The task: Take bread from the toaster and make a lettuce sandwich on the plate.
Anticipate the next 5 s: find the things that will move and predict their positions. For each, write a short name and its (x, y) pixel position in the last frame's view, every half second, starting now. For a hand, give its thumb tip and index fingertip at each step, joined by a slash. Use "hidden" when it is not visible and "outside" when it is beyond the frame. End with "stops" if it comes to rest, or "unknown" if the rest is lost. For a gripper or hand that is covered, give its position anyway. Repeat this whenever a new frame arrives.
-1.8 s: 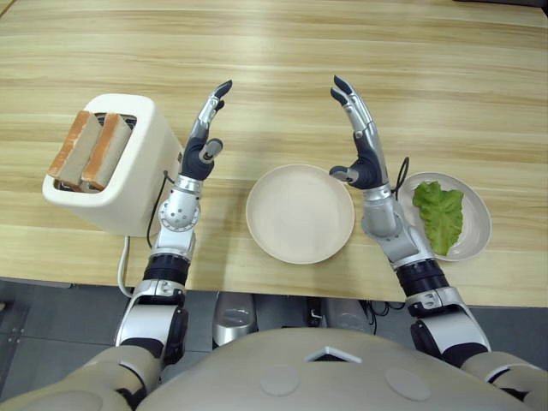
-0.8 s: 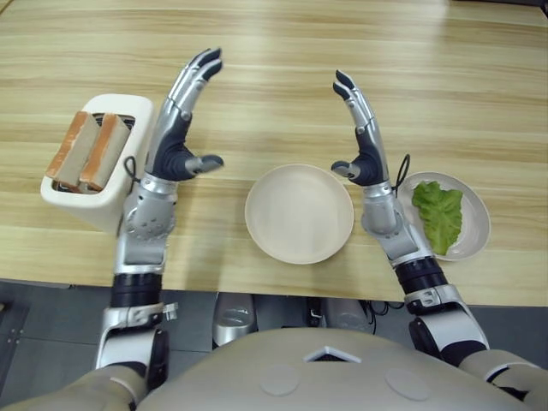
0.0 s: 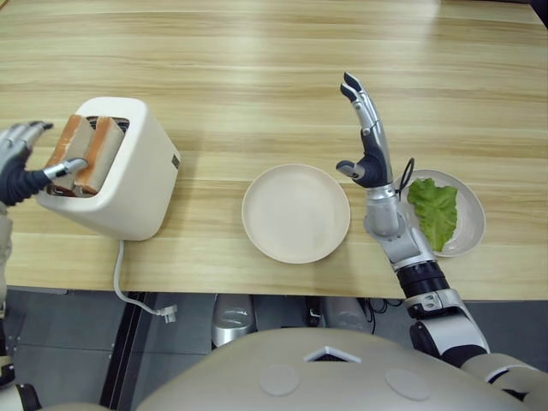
white bread slice: (77, 152) (66, 160) (53, 159) (67, 131) (138, 146) (224, 172) (309, 199) (306, 206) (305, 212) (302, 207) (302, 207)
white bread slice: (101, 157) (93, 162) (74, 169) (90, 158) stops
green lettuce leaf: (438, 214) (438, 214) (438, 214) (438, 214) (438, 214) (438, 214) (438, 214) (442, 212) (444, 210) (382, 166) (308, 196)
white toaster: (114, 167) (109, 171) (98, 176) (108, 170) stops
left robot hand: (86, 163)/(51, 125) (77, 173)/(48, 141) (50, 168)/(29, 128) (65, 130)/(44, 79) (137, 138)/(122, 96) (222, 157)/(216, 129) (307, 176)/(309, 163) (302, 182)/(305, 169) (300, 182)/(301, 165) (283, 137)/(288, 109) (224, 66)/(245, 1)
right robot hand: (337, 166)/(341, 86) (337, 168)/(342, 89) (337, 168)/(342, 90) (335, 168)/(340, 91) (363, 183)/(369, 115) (399, 201)/(407, 145) (435, 220)/(445, 175) (438, 218)/(441, 186) (438, 213)/(435, 192) (381, 176)/(376, 154) (307, 207)/(295, 194)

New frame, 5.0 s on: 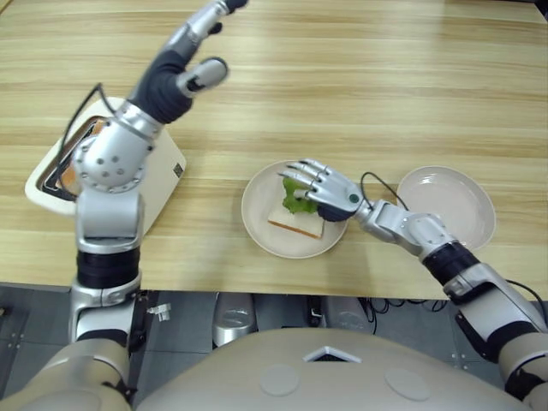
white bread slice: (302, 207) (296, 222) (293, 231) (293, 231) (293, 231) (293, 231) (293, 231) (293, 231) (296, 231) (298, 230) (294, 228)
white bread slice: (93, 161) (88, 162) (86, 162) (92, 151) (104, 104) (117, 58) (203, 106) (309, 198) (308, 208) stops
green lettuce leaf: (308, 196) (305, 206) (302, 212) (302, 212) (302, 212) (302, 212) (302, 212) (305, 212) (313, 211) stops
round beige plate: (296, 210) (295, 217) (295, 221) (295, 221) (295, 221) (295, 221) (295, 221) (295, 221) (298, 221) (300, 220) (295, 217)
left robot hand: (224, 66)/(245, 1) (134, 92)/(123, 36) (87, 128)/(56, 82) (100, 155)/(72, 123) (97, 94)/(81, 71) (94, 32)/(91, 20) (185, 79)/(186, 68) (307, 178)/(305, 163) (305, 189)/(301, 177) (308, 191)/(302, 180) (303, 180)/(301, 169)
right robot hand: (307, 207)/(295, 194) (304, 222)/(288, 183) (307, 223)/(291, 164) (317, 208)/(306, 140) (319, 204)/(312, 136) (322, 200)/(317, 133) (344, 182)/(346, 115) (372, 163)/(379, 93) (366, 181)/(364, 102) (351, 242)/(330, 178) (338, 277)/(307, 227)

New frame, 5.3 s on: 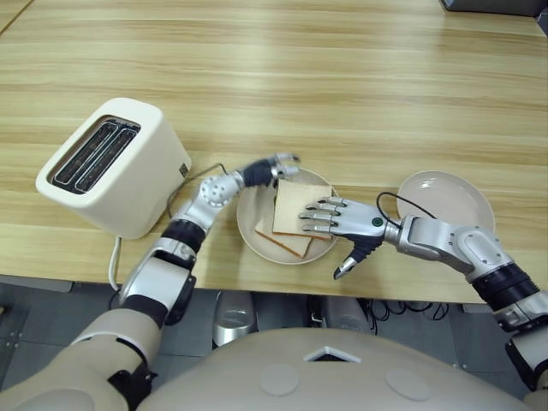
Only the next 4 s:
white bread slice: (289, 226) (288, 226) (287, 227) (287, 227) (287, 222) (285, 196) (280, 160) (284, 143) (284, 143)
white bread slice: (302, 209) (301, 207) (300, 206) (299, 205) (298, 200) (295, 176) (290, 139) (294, 121) (294, 121)
green lettuce leaf: (308, 206) (308, 206) (308, 206) (308, 206) (308, 202) (304, 180) (300, 148) (304, 129) (304, 129)
round beige plate: (290, 216) (290, 216) (289, 216) (289, 217) (289, 212) (287, 187) (283, 151) (286, 133) (286, 133)
left robot hand: (298, 170)/(300, 159) (272, 200)/(277, 190) (247, 230)/(254, 221) (232, 263)/(240, 257) (243, 281)/(249, 275) (249, 240)/(253, 233) (250, 194)/(252, 189) (237, 146)/(250, 110) (205, 104)/(235, 25)
right robot hand: (335, 277)/(302, 228) (340, 279)/(315, 245) (346, 281)/(327, 263) (345, 289)/(331, 279) (334, 277)/(323, 269) (326, 245)/(317, 237) (313, 201)/(306, 192) (350, 174)/(353, 109) (409, 159)/(424, 12)

